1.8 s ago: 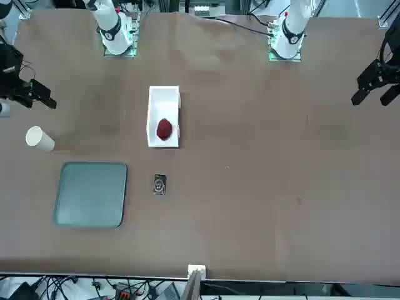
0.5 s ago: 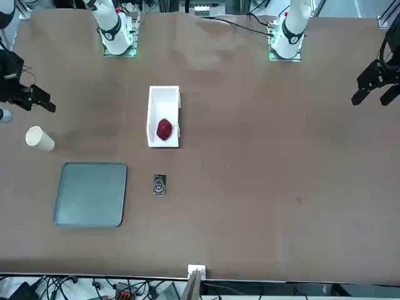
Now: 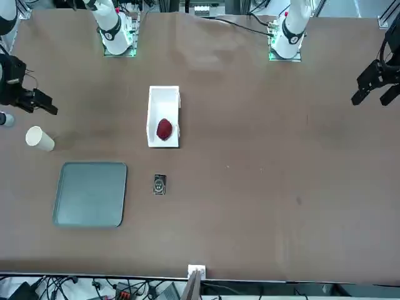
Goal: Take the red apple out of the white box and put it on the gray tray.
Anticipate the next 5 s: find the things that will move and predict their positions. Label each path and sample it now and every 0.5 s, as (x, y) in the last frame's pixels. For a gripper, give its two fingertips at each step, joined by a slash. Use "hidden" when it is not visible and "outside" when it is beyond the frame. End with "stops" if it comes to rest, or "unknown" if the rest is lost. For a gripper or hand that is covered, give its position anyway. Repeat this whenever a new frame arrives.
left gripper: (56, 114)/(57, 110) (71, 122)/(73, 118) (90, 127)/(93, 124) (109, 133)/(113, 130) (128, 138)/(133, 136) (143, 142)/(148, 139) (153, 142)/(157, 139) (159, 141)/(161, 137) (162, 139)/(164, 134) (163, 139)/(165, 133) (164, 139)/(165, 130)

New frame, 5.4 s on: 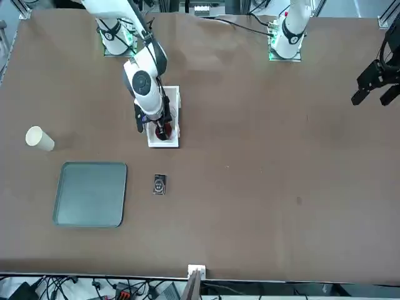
red apple: (164, 130) (163, 130) (163, 131) (163, 130) (164, 130) (161, 132) (148, 134) (135, 136) (110, 150) (91, 169) (86, 176)
left gripper: (164, 139)/(164, 127) (164, 140)/(164, 126) (164, 140)/(164, 126) (164, 140)/(164, 126) (164, 140)/(164, 126) (160, 141)/(161, 127) (147, 142)/(149, 129) (133, 143)/(137, 131) (109, 154)/(113, 145) (94, 165)/(93, 164) (91, 170)/(89, 172)

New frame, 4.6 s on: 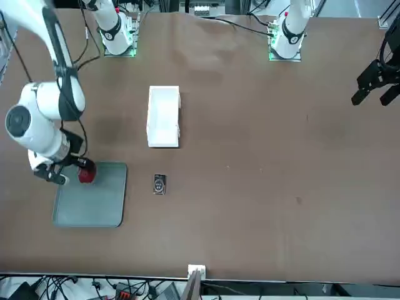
red apple: (87, 173) (86, 177) (85, 180) stops
left gripper: (92, 167)/(89, 169) (91, 171)/(88, 173) (90, 176)/(87, 176) (90, 178)/(87, 177) (90, 178)/(87, 177) (82, 179)/(79, 175) (67, 165)/(66, 159) (53, 135)/(54, 130) (44, 114)/(46, 109) (47, 116)/(48, 111) (50, 118)/(51, 113)

